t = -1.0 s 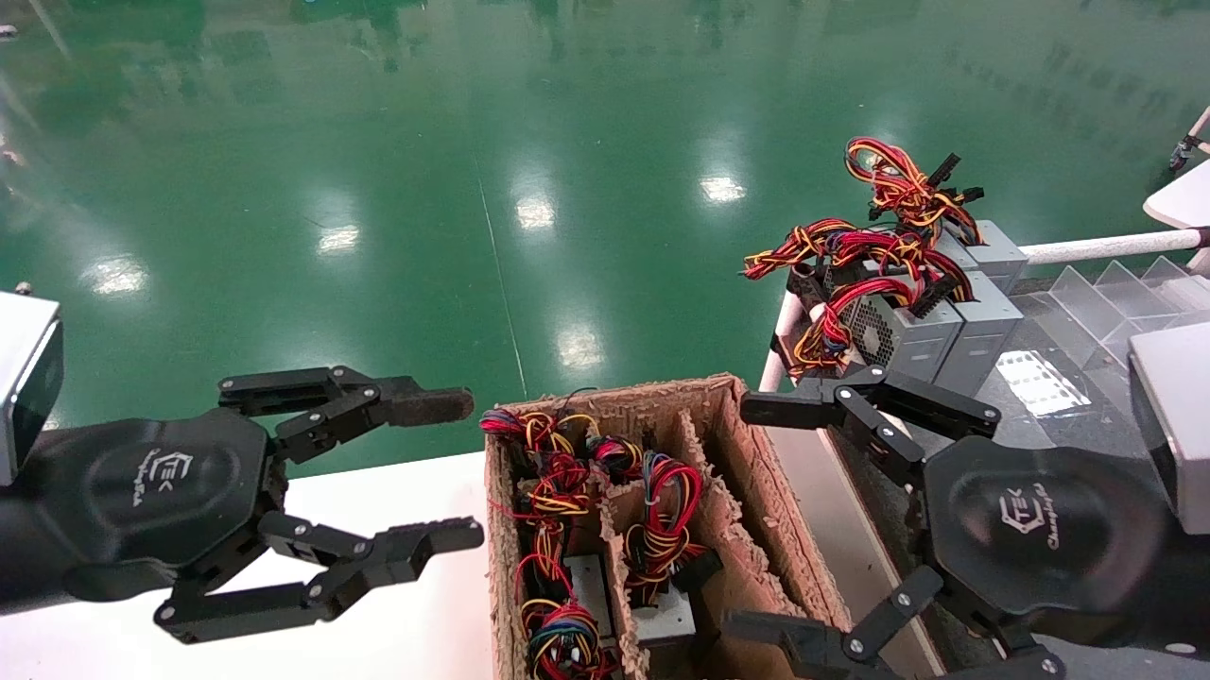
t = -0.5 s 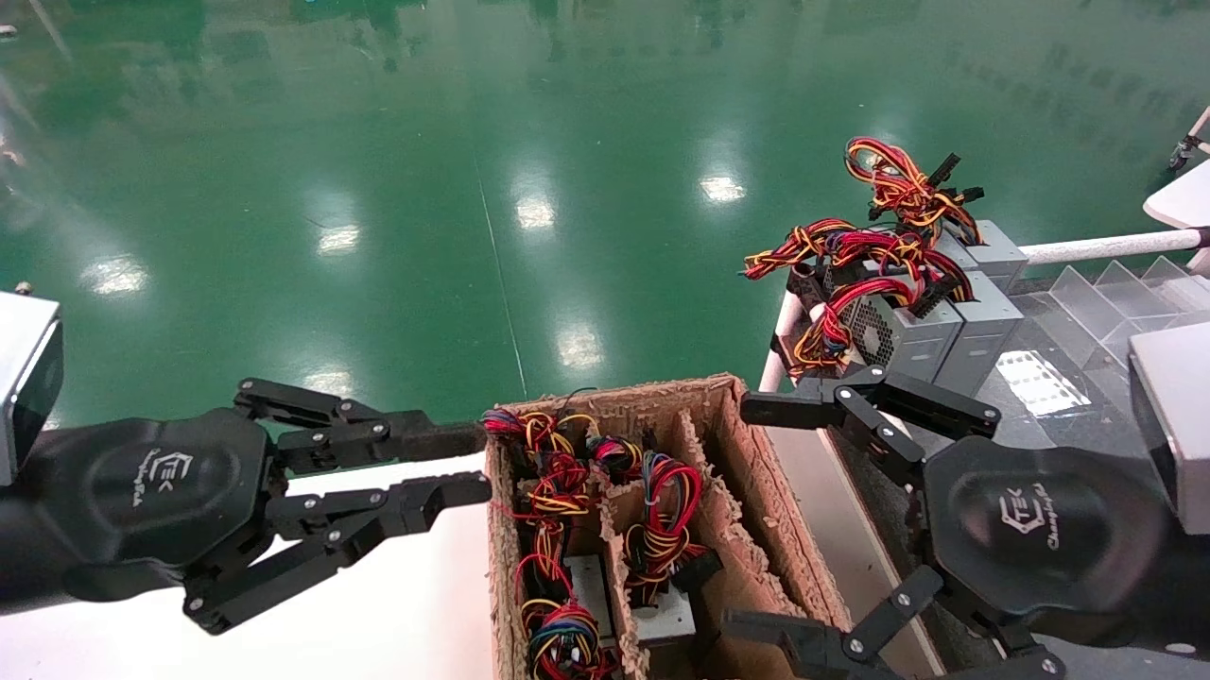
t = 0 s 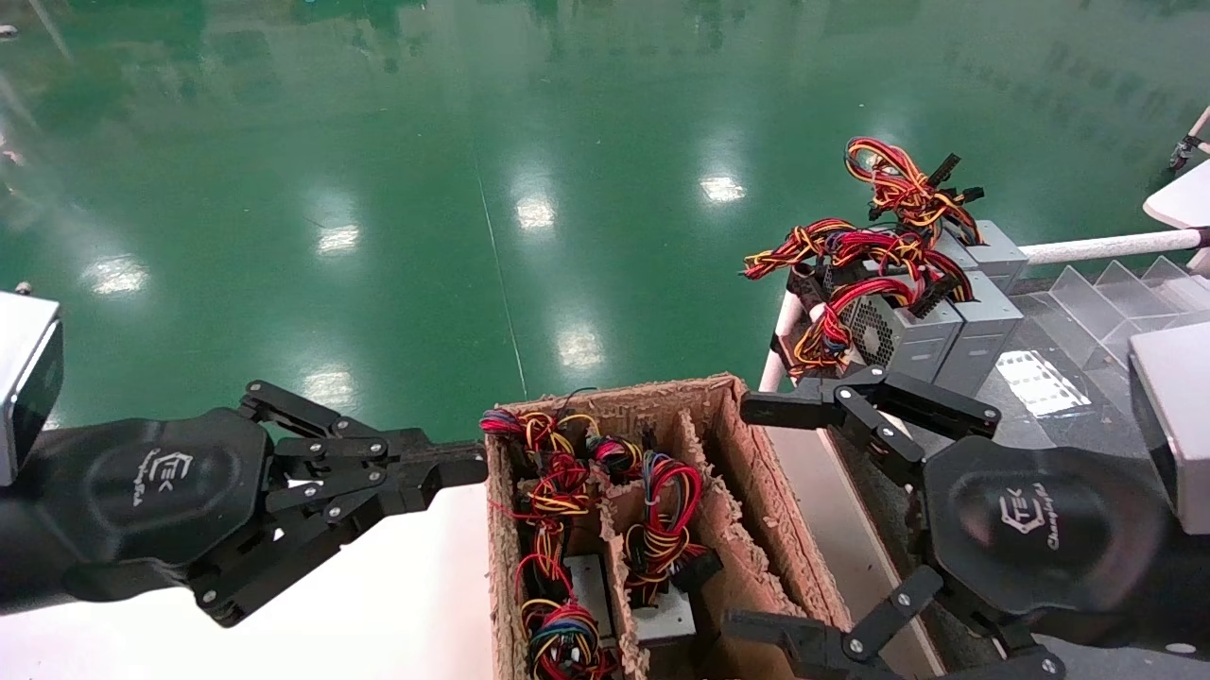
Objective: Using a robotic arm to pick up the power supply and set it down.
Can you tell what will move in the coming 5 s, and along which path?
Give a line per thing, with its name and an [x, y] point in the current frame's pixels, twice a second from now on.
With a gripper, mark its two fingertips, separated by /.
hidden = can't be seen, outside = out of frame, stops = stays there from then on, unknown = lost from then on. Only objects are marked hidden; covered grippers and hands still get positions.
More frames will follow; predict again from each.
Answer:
grey power supply with coloured cables: [665, 582] [665, 582] [665, 582] [665, 582] [665, 582] [665, 582] [668, 571] [718, 501] [825, 366] [956, 301] [1050, 329]
robot's left gripper: [489, 468]/[489, 451] [489, 468]/[489, 450] [485, 496]/[483, 426] [467, 543]/[465, 392] [452, 567]/[452, 378] stops
robot's right gripper: [729, 618]/[740, 447] [728, 605]/[741, 443] [679, 567]/[704, 458] [653, 533]/[683, 456] [655, 526]/[679, 467] [661, 512]/[672, 484] [665, 497]/[668, 489] [694, 414]/[697, 408] [848, 223]/[852, 218] [1037, 142]/[1042, 137] [1138, 170]/[1143, 166]

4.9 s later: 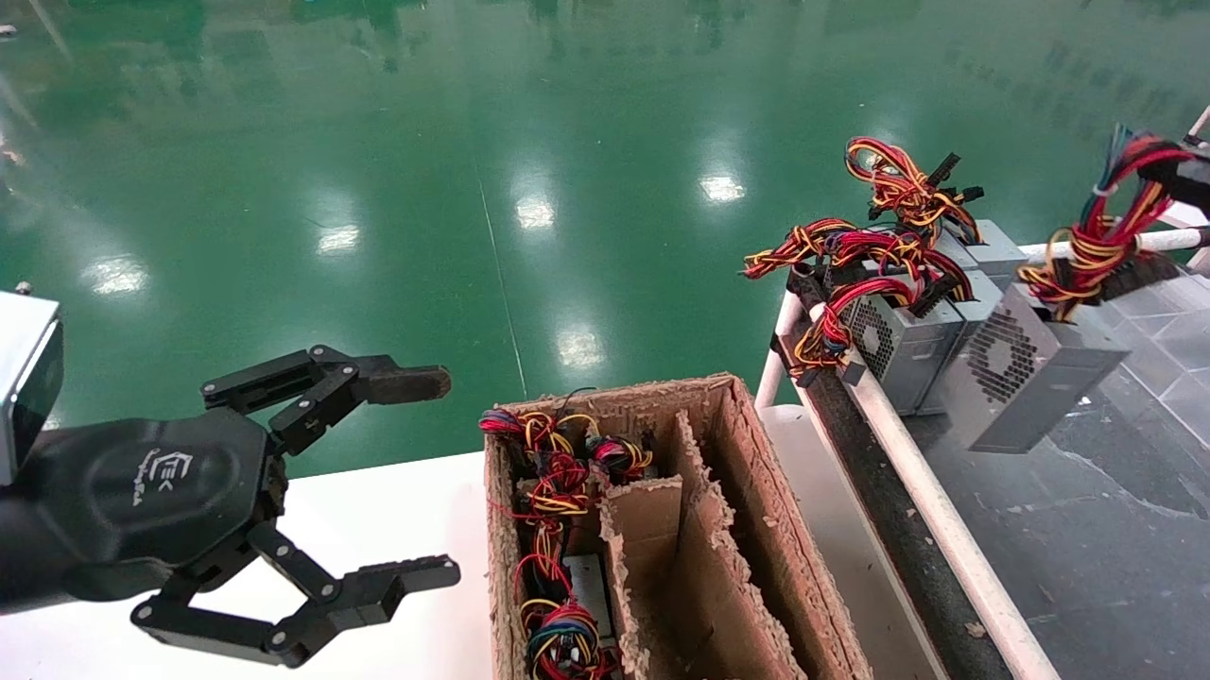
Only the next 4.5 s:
grey power supply with coloured cables: [1046, 329] [1070, 331] [1085, 319] [1049, 300] [1021, 300] stops
robot's right gripper: [1127, 165]/[1132, 161] [1147, 172]/[1153, 168] [1161, 166]/[1166, 163] [1105, 157]/[1110, 154] [1052, 166]/[1056, 163] [1039, 183]/[1051, 175] [1022, 187]/[1058, 163] [980, 182]/[1041, 136] [910, 216]/[970, 153] [836, 297]/[882, 216]

